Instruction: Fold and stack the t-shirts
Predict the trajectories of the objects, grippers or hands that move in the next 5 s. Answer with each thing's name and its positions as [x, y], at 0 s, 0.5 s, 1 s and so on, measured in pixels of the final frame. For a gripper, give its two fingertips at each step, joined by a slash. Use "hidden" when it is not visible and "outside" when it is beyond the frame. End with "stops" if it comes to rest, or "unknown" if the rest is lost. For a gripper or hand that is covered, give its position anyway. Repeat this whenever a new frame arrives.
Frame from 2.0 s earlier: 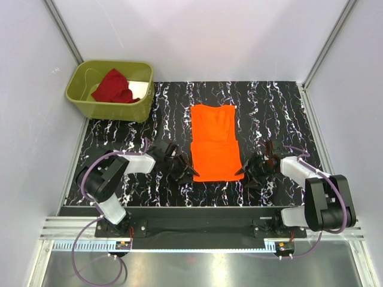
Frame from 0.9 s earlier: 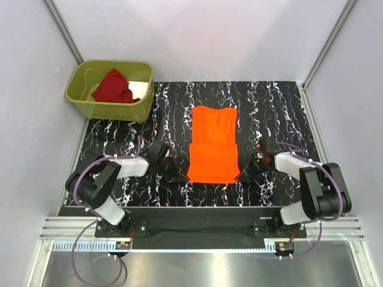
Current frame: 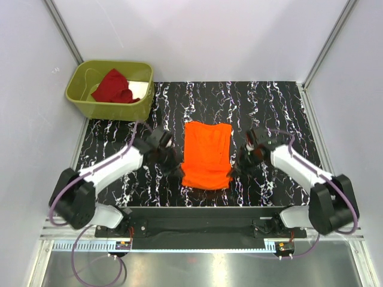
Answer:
orange t-shirt: [207, 155] [209, 147] [206, 140] [208, 133] [208, 132] [208, 132] [205, 143] [203, 150] stops
robot's left gripper: [184, 174]/[184, 174] [185, 139]/[185, 139] [184, 124]/[184, 124] [187, 116]/[189, 114] [175, 114]/[183, 112] [176, 149]/[185, 149] [175, 142]/[185, 141] [194, 133]/[204, 133] [200, 140]/[213, 141] [201, 140]/[214, 141] [206, 143]/[218, 144]
robot's right gripper: [228, 176]/[228, 176] [228, 137]/[228, 137] [226, 127]/[226, 127] [227, 120]/[228, 122] [229, 101]/[238, 109] [223, 107]/[230, 114] [221, 135]/[229, 143] [223, 139]/[233, 147] [224, 139]/[233, 147] [225, 145]/[233, 151] [226, 150]/[234, 157]

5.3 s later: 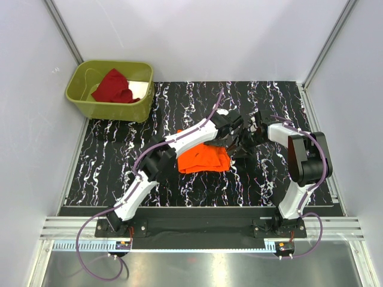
robot's left gripper: [208, 144]/[215, 145] [212, 142]/[212, 142] [212, 139]/[212, 139] [215, 139]/[215, 139] [220, 140]/[220, 140] [223, 143]/[223, 143] [212, 149]/[223, 150] [202, 136]/[207, 136] [197, 159]/[198, 159] [194, 163]/[194, 163] [188, 171]/[188, 171]
robot's right gripper: [227, 150]/[233, 156] [223, 144]/[223, 144] [220, 149]/[220, 149] [219, 149]/[219, 149] [219, 149]/[219, 149] [219, 149]/[219, 149] [227, 149]/[227, 150] [231, 144]/[240, 151] [222, 161]/[230, 166] [227, 168]/[230, 169] [231, 170]/[235, 173]

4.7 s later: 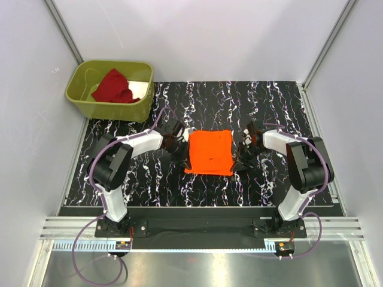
orange t-shirt: [210, 152] [210, 153] [210, 153] [210, 152] [211, 150] [211, 148] [211, 148] [210, 143] [211, 138] stops
robot's left gripper: [191, 168]/[191, 168] [185, 166]/[191, 167] [182, 140]/[189, 139] [187, 134]/[192, 133] [188, 135]/[188, 135] [175, 133]/[183, 132] [175, 151]/[183, 151] [169, 150]/[178, 151] [167, 155]/[175, 156] stops
robot's right gripper: [231, 171]/[231, 171] [231, 161]/[241, 167] [228, 132]/[235, 136] [229, 132]/[230, 133] [229, 130]/[229, 130] [236, 126]/[248, 131] [229, 176]/[229, 176] [229, 159]/[229, 159] [236, 131]/[249, 141] [228, 132]/[240, 143] [226, 129]/[234, 138]

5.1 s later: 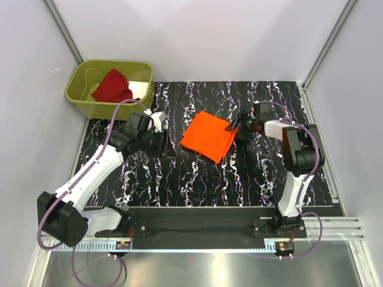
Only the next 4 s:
orange t-shirt: [209, 136] [208, 133] [235, 125] [269, 116] [280, 106] [284, 102] stops
robot's left gripper: [167, 155]/[176, 155] [167, 158]/[176, 158] [169, 159]/[176, 159] [171, 163]/[179, 163] [171, 166]/[179, 166] [173, 166]/[180, 165] [174, 166]/[181, 166] [174, 165]/[181, 165] [178, 163]/[185, 164]
robot's right gripper: [225, 129]/[233, 136] [229, 126]/[229, 126] [254, 111]/[254, 111] [289, 102]/[289, 102] [296, 93]/[296, 93] [298, 90]/[298, 90] [299, 87]/[299, 87] [294, 88]/[311, 89] [293, 74]/[315, 76]

